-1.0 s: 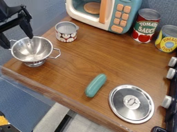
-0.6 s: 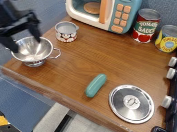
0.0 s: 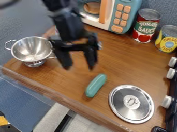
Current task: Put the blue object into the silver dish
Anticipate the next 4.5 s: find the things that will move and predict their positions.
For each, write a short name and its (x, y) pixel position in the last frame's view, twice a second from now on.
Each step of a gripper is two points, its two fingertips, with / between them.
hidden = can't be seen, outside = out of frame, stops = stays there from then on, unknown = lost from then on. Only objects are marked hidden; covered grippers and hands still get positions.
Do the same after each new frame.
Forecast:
teal toy cucumber: (96, 85) (96, 85) (95, 86) (92, 84) (86, 75) (56, 49) (33, 43) (29, 46) (31, 49) (34, 50)
black robot gripper: (67, 69)/(91, 69) (80, 82)/(103, 86) (82, 86)/(100, 91) (84, 91)/(96, 95) (79, 83)/(91, 86) (50, 58)/(64, 58) (27, 52)/(41, 50) (23, 56)/(36, 54) (23, 58)/(40, 55) (24, 59)/(45, 56)

